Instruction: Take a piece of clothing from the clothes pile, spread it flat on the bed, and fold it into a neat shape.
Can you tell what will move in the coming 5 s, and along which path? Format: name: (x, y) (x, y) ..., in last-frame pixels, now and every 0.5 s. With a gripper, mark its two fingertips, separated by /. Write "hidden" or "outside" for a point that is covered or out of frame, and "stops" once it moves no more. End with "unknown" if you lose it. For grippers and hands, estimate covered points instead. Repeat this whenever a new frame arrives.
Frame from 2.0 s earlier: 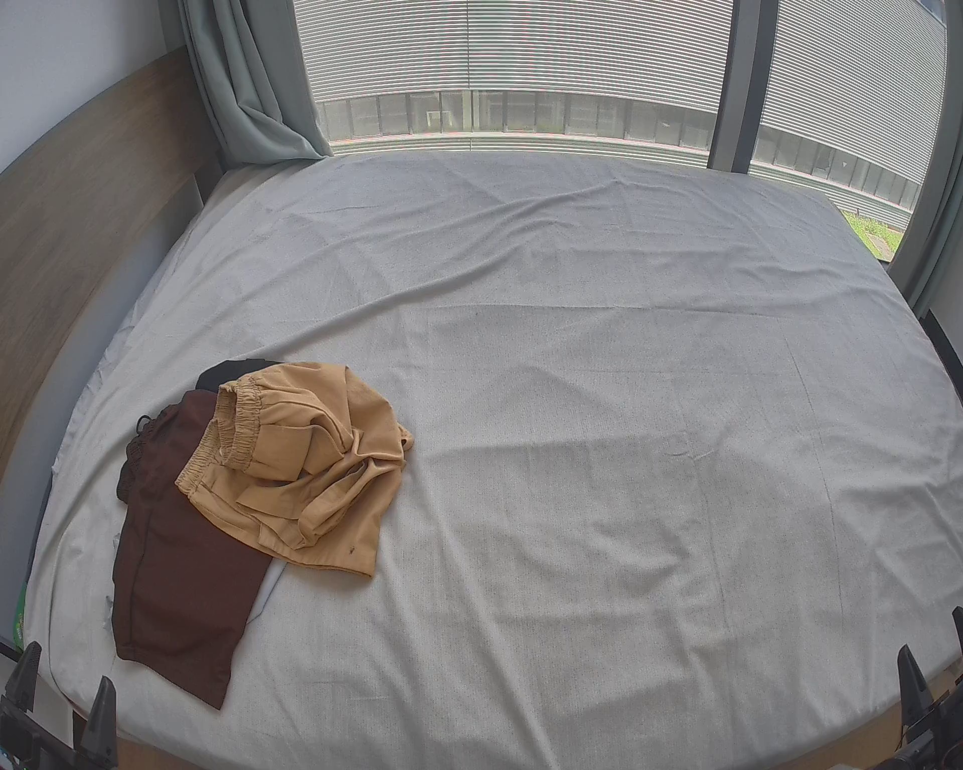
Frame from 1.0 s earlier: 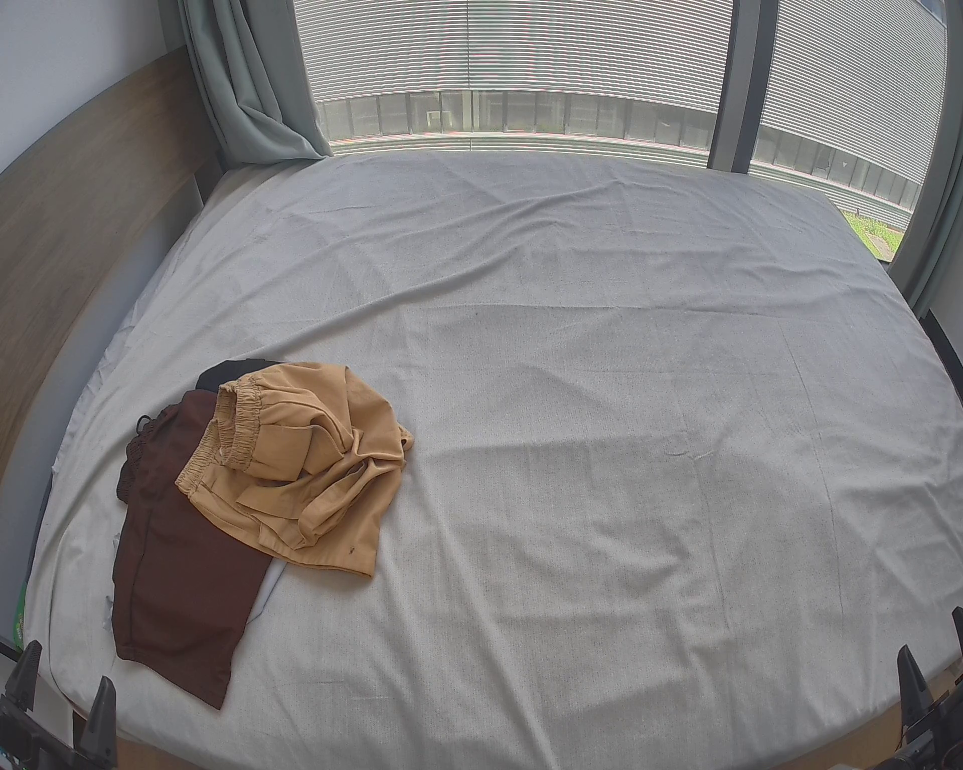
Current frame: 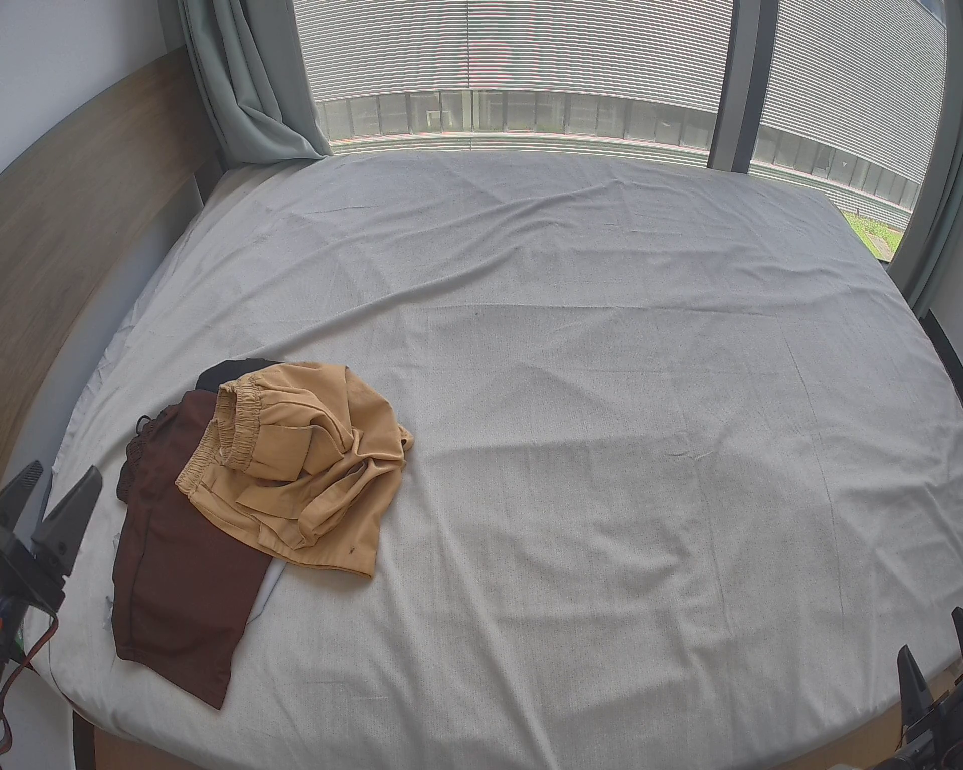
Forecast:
robot's left gripper: (41, 468)/(96, 476) (118, 472)/(178, 481) (148, 453)/(199, 454) (174, 450)/(215, 449) (195, 445)/(233, 444) (209, 430)/(247, 428) (231, 428)/(267, 428) (259, 422)/(296, 425) (271, 420)/(300, 423) (284, 425)/(286, 425) (269, 389)/(271, 389)

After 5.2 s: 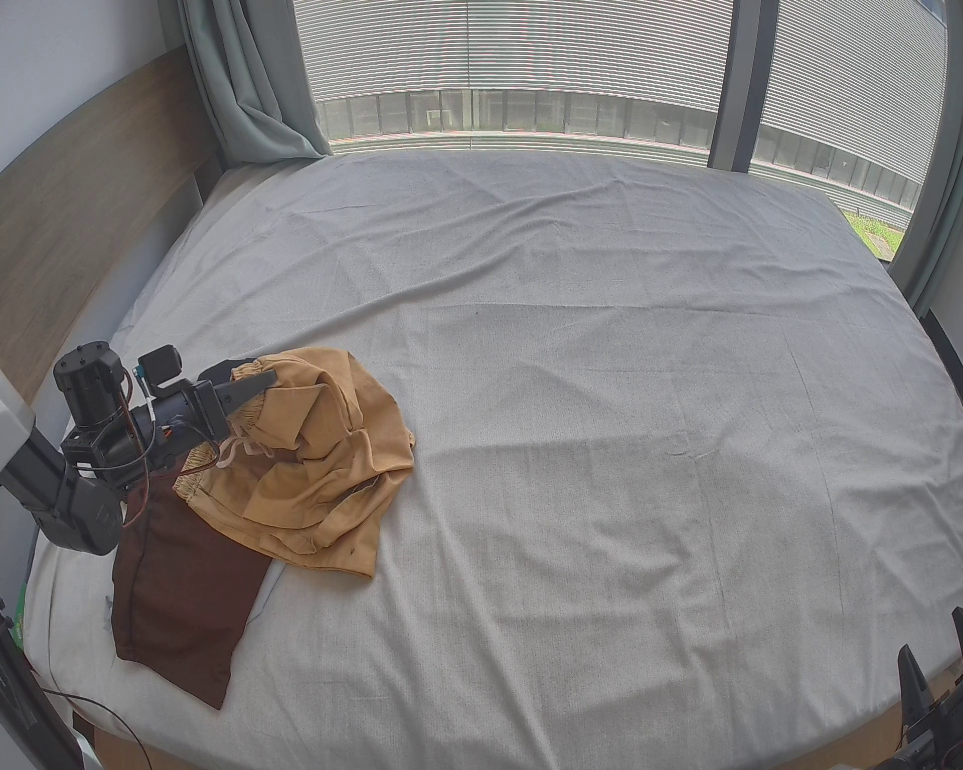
tan drawstring shorts: (304, 459) (315, 462) (326, 464) (349, 465) (391, 461) (433, 457) (475, 479) (516, 517) (587, 544) (658, 502) (648, 457)
robot's left gripper: (274, 378)/(276, 378) (300, 381)/(301, 382) (335, 371)/(336, 370) (373, 354)/(374, 352) (387, 306)/(387, 303) (433, 260)/(433, 255) (517, 283)/(517, 278) (627, 364)/(629, 360) (724, 374)/(727, 370) (768, 264)/(770, 259) (663, 156)/(662, 149)

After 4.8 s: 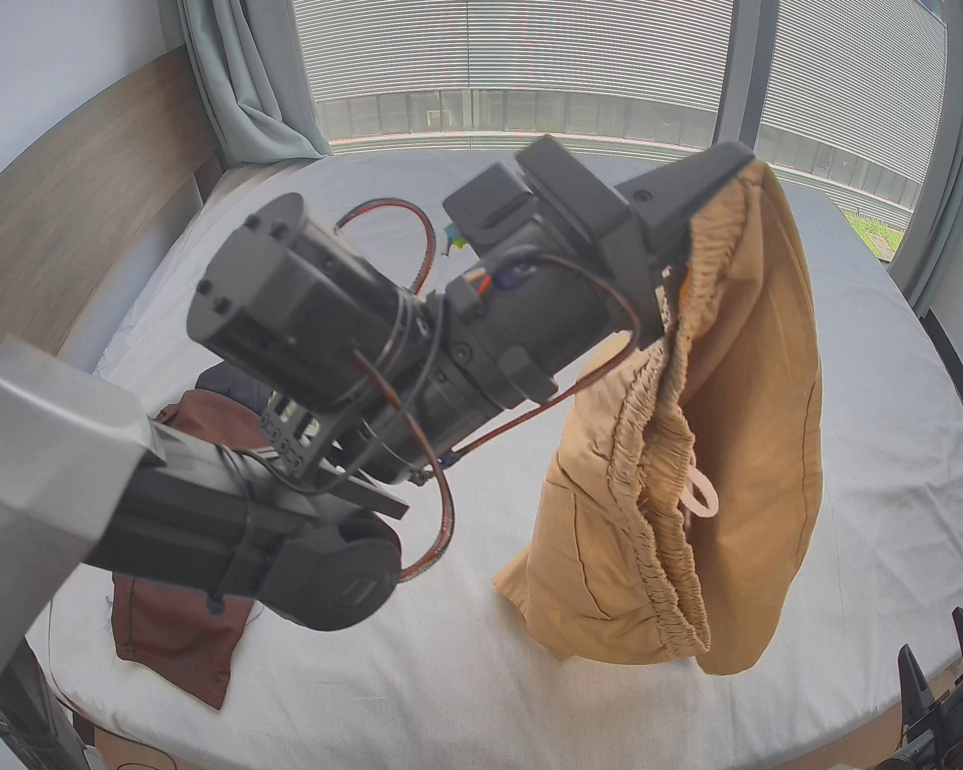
tan drawstring shorts: (688, 451) (588, 466) (540, 508) (531, 511) (522, 517) (516, 520) (512, 520) stops
robot's left gripper: (737, 153)/(737, 145) (577, 289)/(577, 284) (526, 412)/(528, 409) (467, 430)/(468, 428) (392, 443)/(394, 441) (353, 449)/(355, 448) (341, 443)/(343, 442) (340, 441)/(342, 440) (340, 439)/(342, 438) (337, 439)/(339, 438) (327, 437)/(329, 436)
robot's right gripper: (906, 646)/(956, 610) (905, 646)/(956, 609) (906, 646)/(956, 609) (906, 646)/(956, 609) (905, 646)/(956, 609) (905, 646)/(956, 609) (904, 647)/(956, 609) (943, 611)/outside (910, 565)/(953, 523) (858, 482)/(900, 442) (802, 403)/(840, 384)

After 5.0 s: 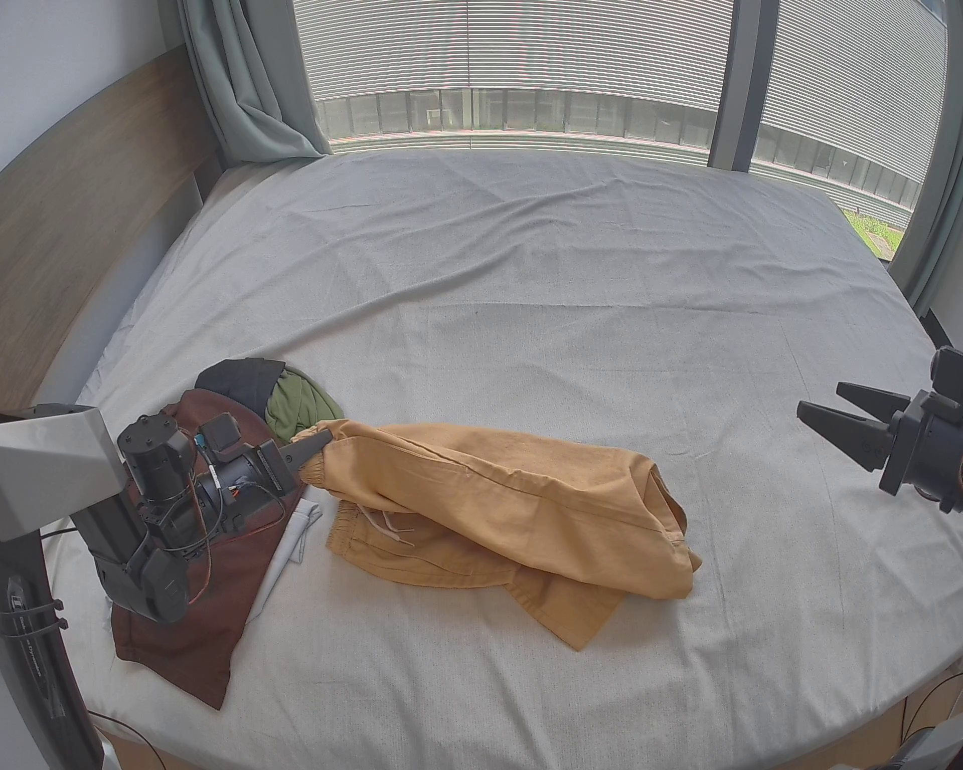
robot's right gripper: (802, 403)/(840, 384) (772, 411)/(803, 415) (715, 458)/(751, 467) (685, 482)/(724, 491) (657, 499)/(696, 509) (642, 524)/(682, 535) (629, 541)/(667, 554) (616, 544)/(652, 557) (635, 562)/(637, 562) (666, 530)/(667, 531) (687, 512)/(687, 513)

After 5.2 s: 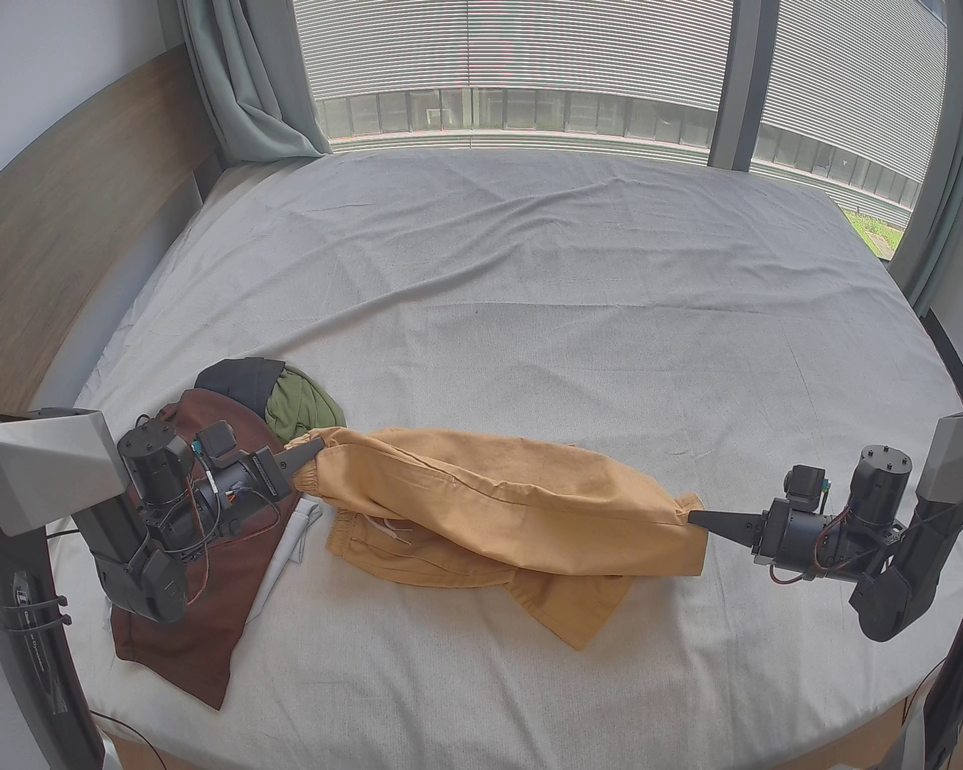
tan drawstring shorts: (504, 519) (501, 521) (497, 523) (497, 523) (497, 523) (498, 523) (495, 520) (485, 511) (470, 499) stops
robot's left gripper: (319, 445)/(321, 444) (320, 445)/(322, 444) (319, 443)/(321, 442) (319, 443)/(321, 442) (319, 442)/(320, 441) (319, 442)/(321, 441) (319, 443)/(321, 442) (319, 414)/(321, 413) (293, 388)/(295, 388) (273, 388)/(274, 387) (273, 396)/(274, 396)
robot's right gripper: (691, 514)/(691, 515) (680, 514)/(683, 519) (643, 532)/(656, 540) (619, 561)/(639, 562) (611, 557)/(632, 552) (605, 559)/(623, 553) (617, 554)/(618, 553) (624, 535)/(625, 535) (633, 513)/(634, 513) (637, 501)/(638, 500) (650, 470)/(650, 469)

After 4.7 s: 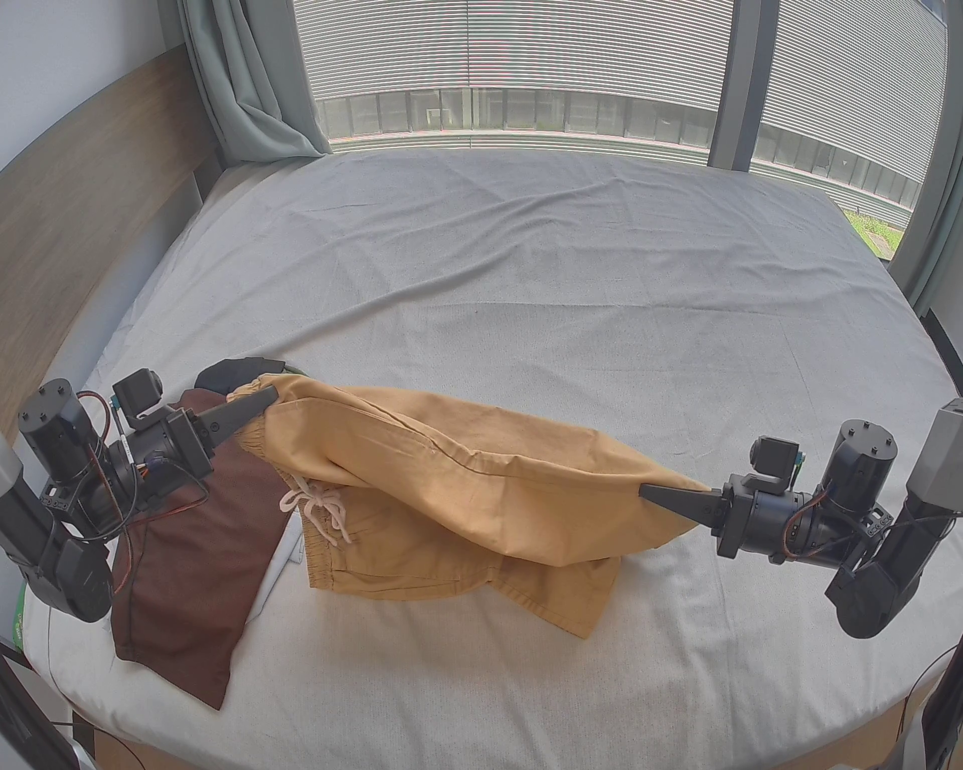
tan drawstring shorts: (463, 495) (465, 493) (467, 490) (470, 486) (474, 481) (479, 476) (479, 468) (479, 467) (478, 467) (477, 463) (478, 454)
robot's left gripper: (272, 394)/(273, 394) (272, 395)/(274, 395) (268, 394)/(269, 394) (267, 393)/(269, 393) (268, 389)/(269, 389) (268, 390)/(269, 390) (262, 380)/(263, 380) (257, 374)/(259, 374) (255, 375)/(257, 375) (256, 365)/(257, 365) (265, 349)/(267, 349)
robot's right gripper: (642, 488)/(643, 487) (653, 460)/(653, 459) (661, 430)/(662, 429) (671, 413)/(672, 412) (684, 391)/(685, 391) (697, 376)/(698, 376) (704, 367)/(705, 367) (712, 364)/(712, 364) (712, 365)/(713, 365) (702, 355)/(703, 355) (691, 330)/(692, 330)

